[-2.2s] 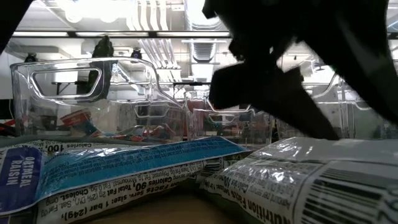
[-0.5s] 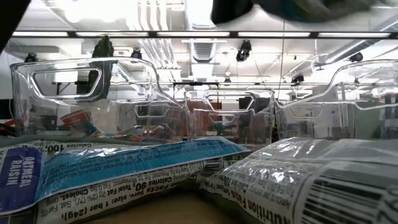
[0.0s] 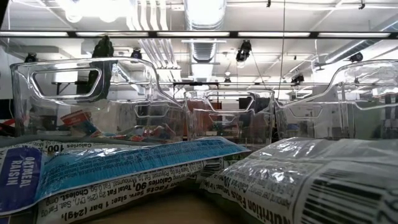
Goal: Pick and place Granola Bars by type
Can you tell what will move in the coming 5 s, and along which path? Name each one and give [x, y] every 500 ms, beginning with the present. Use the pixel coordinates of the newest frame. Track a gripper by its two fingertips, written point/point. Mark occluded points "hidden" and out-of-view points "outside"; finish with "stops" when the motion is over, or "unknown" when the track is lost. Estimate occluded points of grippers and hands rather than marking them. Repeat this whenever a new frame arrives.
blue granola bar: hidden [216, 11] [213, 80] [215, 92] hidden hidden hidden hidden hidden hidden hidden
left gripper: outside [213, 12]/[221, 9] [212, 81]/[218, 79] [212, 92]/[218, 90] [212, 80]/[225, 78] [228, 45]/[235, 35] outside outside outside outside outside

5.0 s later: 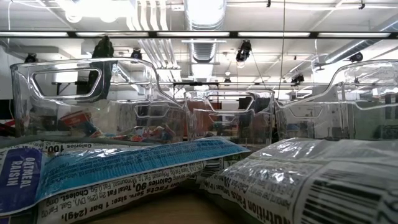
oatmeal raisin granola bar: [112, 177] [112, 177] [112, 177] [112, 177] [112, 177] [112, 177] [112, 177] [116, 179] [119, 179] [125, 150] [147, 75]
granola bar with white nutrition label: [314, 182] [314, 182] [314, 182] [314, 182] [314, 182] [314, 182] [314, 182] [316, 182] [318, 182] [322, 183] [323, 184]
right gripper: outside outside outside outside outside outside [147, 144]/[168, 131] [168, 186]/[167, 159] [176, 209]/[166, 178] [162, 178]/[161, 153] [159, 98]/[161, 83]

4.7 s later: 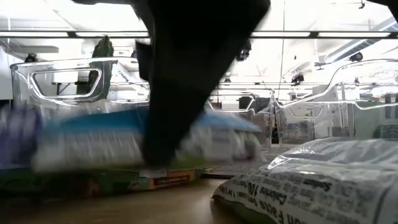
oatmeal raisin granola bar: [127, 138] [174, 46] [211, 3] [210, 24] [219, 72] [226, 127] [224, 140] [221, 142] stops
right gripper: [156, 166]/[159, 143] [178, 61]/[183, 50] [204, 8]/[210, 2] [204, 30]/[209, 24] [219, 65]/[223, 60] [234, 90]/[237, 84] outside outside outside outside outside

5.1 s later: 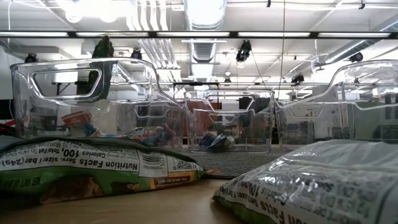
left gripper: outside outside outside outside outside outside outside outside outside [78, 72]/[98, 45] [86, 93]/[102, 73]

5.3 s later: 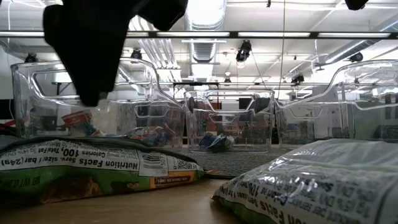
clear plastic bin with red snacks: [98, 105] [100, 106] [102, 106] [103, 106] [103, 106] [103, 106] [103, 106] [103, 106] [103, 106] stops
left gripper: [90, 105]/[104, 92] [83, 115]/[101, 98] [83, 97]/[104, 71] [105, 21]/[126, 4] outside outside [0, 68]/[0, 53] [4, 121]/[49, 115] [19, 134]/[86, 128] [48, 128]/[99, 120] [85, 106]/[114, 91]

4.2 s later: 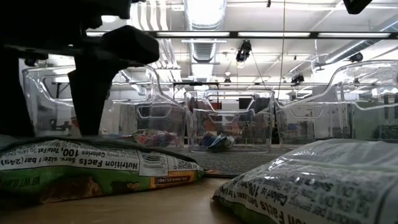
green chocolate chip granola bar: [96, 169] [97, 171] [98, 173] [98, 174] [98, 174] [98, 174] [100, 174] [104, 175] stops
dark-wrapped granola bar: hidden hidden hidden [37, 154] [37, 154] [37, 154] [37, 156] [35, 159] [45, 151] [98, 98] [150, 45]
left gripper: [26, 142]/[90, 137] [63, 119]/[105, 108] [100, 97]/[120, 79] [94, 76]/[104, 51] [57, 95]/[89, 70] [47, 129]/[91, 113] [47, 148]/[86, 137] [54, 161]/[85, 150] [68, 160]/[92, 150] [110, 105]/[130, 97] [153, 49]/[169, 45]

